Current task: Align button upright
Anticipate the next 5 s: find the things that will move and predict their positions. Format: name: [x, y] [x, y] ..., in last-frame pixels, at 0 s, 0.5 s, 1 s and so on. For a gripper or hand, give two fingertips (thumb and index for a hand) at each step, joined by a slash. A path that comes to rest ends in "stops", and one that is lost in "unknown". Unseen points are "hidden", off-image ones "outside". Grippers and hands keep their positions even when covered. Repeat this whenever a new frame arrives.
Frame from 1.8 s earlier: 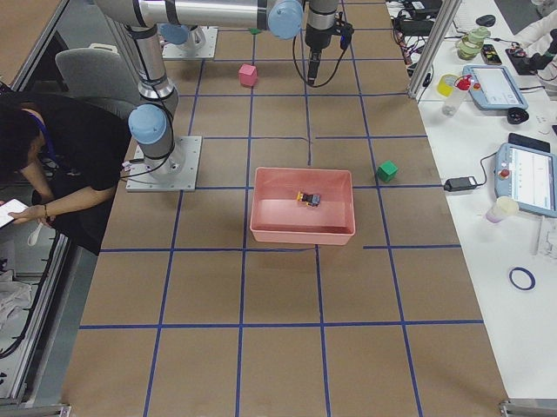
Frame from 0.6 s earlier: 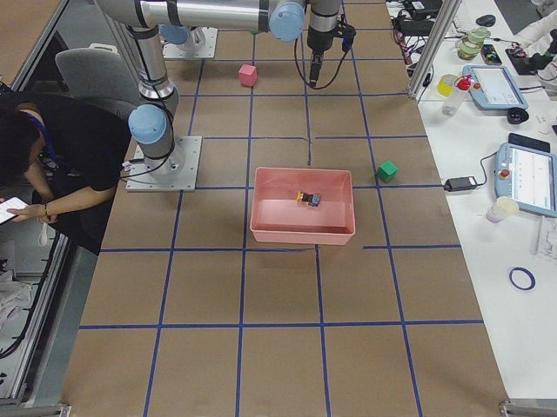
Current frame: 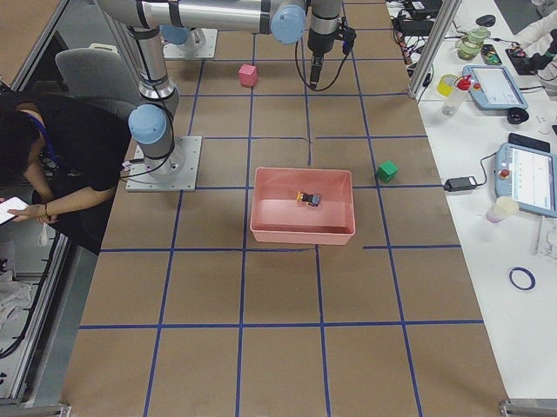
yellow-capped push button: [308, 199] [308, 199] [308, 199] [308, 199] [308, 199] [309, 199] [312, 200] [315, 201] [320, 194] [330, 165] [333, 135]
robot's right gripper: [316, 70]/[313, 87] [318, 78]/[315, 95] [324, 111]/[321, 132] [322, 159]/[318, 180] [314, 184]/[310, 204] [310, 192]/[305, 212] [305, 196]/[301, 215] [305, 202]/[303, 210] [316, 193]/[314, 201] [326, 162]/[325, 169] [333, 112]/[333, 118]

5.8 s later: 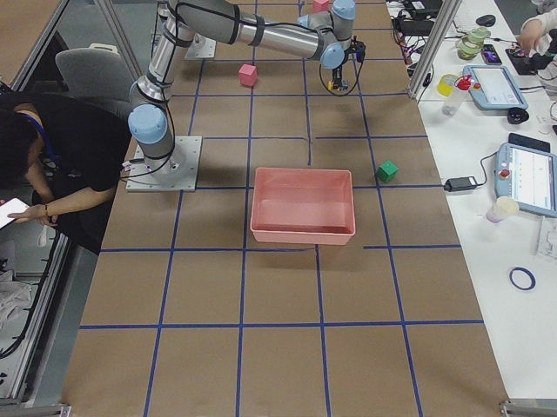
human hand on the right: [518, 40]/[522, 49] [500, 34]/[504, 42] [506, 36]/[511, 43] outside outside outside outside outside outside outside outside
robot's left gripper: outside outside outside outside outside [292, 0]/[295, 11] [298, 25]/[301, 35] [304, 43]/[308, 53] [310, 58]/[315, 67] [314, 72]/[320, 80] [321, 80]/[323, 91]
robot's right gripper: [335, 83]/[335, 88] [331, 84]/[331, 89] [328, 84]/[329, 89] [327, 74]/[328, 87] [327, 69]/[328, 84] [317, 66]/[317, 82] [312, 61]/[312, 78] stops

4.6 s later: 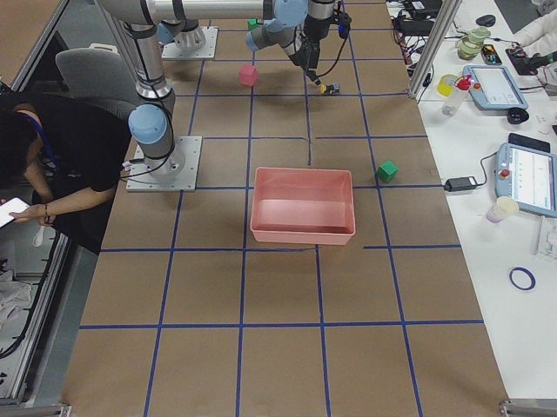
yellow-capped push button: [330, 89] [330, 89] [330, 89] [329, 87] [327, 83] [325, 78] [320, 79] [314, 82] [310, 85] stops
robot's left gripper: [315, 73]/[320, 83] [322, 80]/[323, 91] [324, 84]/[325, 93] [325, 86]/[326, 92] [334, 77]/[335, 82] [322, 75]/[325, 78] [311, 77]/[318, 79] [308, 78]/[316, 79] [306, 82]/[314, 83] [304, 81]/[314, 84] [311, 60]/[329, 63]

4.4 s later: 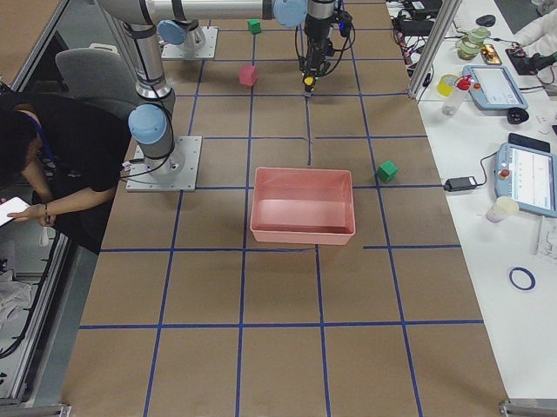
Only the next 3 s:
robot's left gripper: [305, 82]/[313, 84] [309, 64]/[326, 68] [313, 25]/[326, 29] outside outside outside outside
robot's right gripper: [310, 59]/[311, 75] [310, 59]/[312, 76] [310, 60]/[311, 76] [308, 59]/[310, 75] [308, 57]/[311, 74] [307, 63]/[311, 79] [303, 68]/[305, 85]

